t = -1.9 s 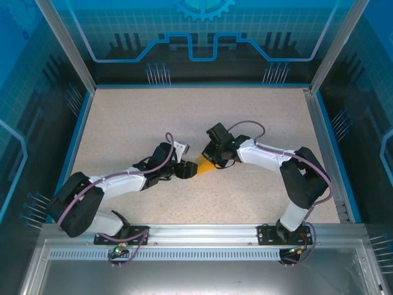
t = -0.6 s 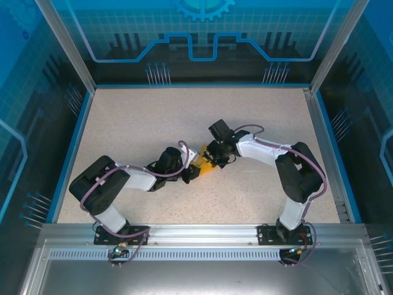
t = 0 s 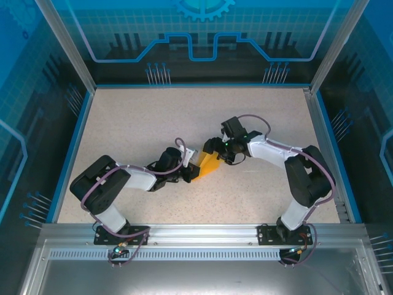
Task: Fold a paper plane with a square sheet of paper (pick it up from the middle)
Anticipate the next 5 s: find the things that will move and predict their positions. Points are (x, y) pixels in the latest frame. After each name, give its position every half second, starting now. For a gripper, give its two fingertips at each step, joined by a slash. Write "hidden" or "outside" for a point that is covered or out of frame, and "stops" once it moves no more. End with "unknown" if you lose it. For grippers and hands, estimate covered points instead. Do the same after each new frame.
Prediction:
robot's right gripper: (205, 152)/(217, 158) (206, 160)/(214, 163) (205, 161)/(212, 164) (202, 158)/(210, 161) (203, 161)/(211, 164) stops

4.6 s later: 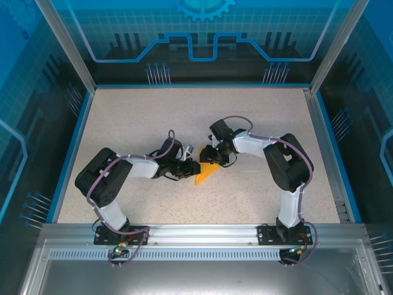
robot's right gripper: (203, 163)/(212, 164) (203, 163)/(212, 165) (203, 164)/(212, 166) (203, 164)/(213, 166) (203, 164)/(213, 166) (203, 164)/(213, 166) (203, 164)/(213, 166) (203, 164)/(213, 166) (206, 160)/(216, 162) (204, 162)/(207, 162) (201, 165)/(203, 165)

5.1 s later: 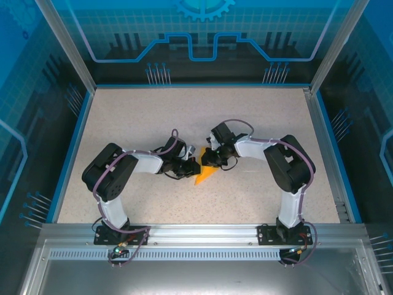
robot's left gripper: (200, 173)/(201, 173) (200, 174)/(201, 173) (200, 173)/(201, 173) (204, 162)/(206, 162) (201, 170)/(202, 170) stops
robot's right gripper: (203, 165)/(205, 165) (206, 163)/(207, 164) (207, 163)/(208, 163) (207, 163)/(207, 163) (207, 162)/(208, 163) (205, 163)/(206, 163) (205, 162)/(206, 162) (211, 157)/(212, 157) (206, 155)/(207, 155) (210, 153)/(211, 154) (221, 140)/(221, 141)

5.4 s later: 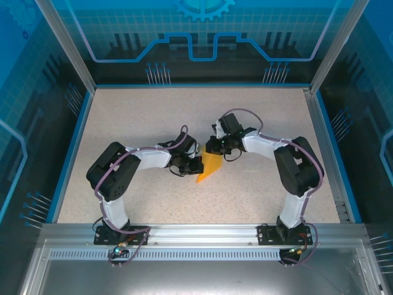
robot's left gripper: (202, 173)/(202, 173) (202, 173)/(202, 173) (202, 173)/(202, 173) (202, 173)/(202, 173) (202, 172)/(202, 172) (204, 173)/(207, 172) (204, 176)/(207, 175) (202, 178)/(204, 178) (199, 179)/(202, 178) (197, 180)/(200, 179) (193, 183)/(196, 181)
robot's right gripper: (206, 150)/(207, 150) (209, 155)/(209, 155) (220, 139)/(221, 139) (205, 159)/(205, 159) (206, 165)/(206, 165) stops

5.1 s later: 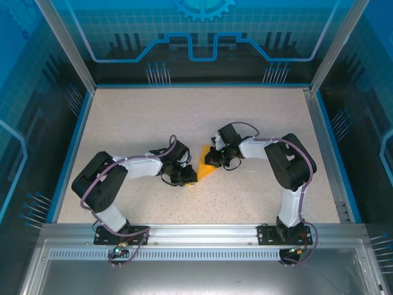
robot's left gripper: (193, 183)/(196, 182) (201, 173)/(201, 173) (197, 179)/(197, 179) stops
robot's right gripper: (206, 165)/(206, 165) (206, 165)/(206, 165) (206, 164)/(206, 164) (204, 161)/(204, 161) (201, 171)/(201, 171) (201, 172)/(201, 172) (200, 172)/(200, 172) (199, 173)/(199, 173) (206, 163)/(206, 163) (218, 146)/(218, 146) (213, 142)/(213, 142)

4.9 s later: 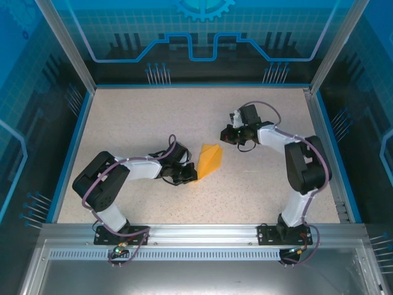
orange folded paper: (209, 160) (209, 160) (208, 160) (208, 160) (207, 160) (207, 160) (207, 159) (202, 147) (198, 137) (197, 139) (197, 141)
robot's left gripper: (196, 180)/(196, 180) (196, 180)/(196, 180) (196, 180)/(196, 180) (194, 183)/(194, 183) (187, 173)/(191, 172) (174, 161)/(186, 156) (171, 156)/(186, 149) (181, 155)/(192, 145) (191, 146)/(195, 139) (193, 142)/(194, 140) (190, 143)/(191, 143)
robot's right gripper: (220, 139)/(220, 139) (202, 166)/(202, 166) (203, 167)/(203, 167) (202, 167)/(202, 167) (201, 161)/(206, 162) (209, 152)/(216, 155) (205, 154)/(206, 155) (201, 138)/(201, 139) (197, 131)/(197, 131) (197, 132)/(197, 133) (206, 130)/(213, 136)

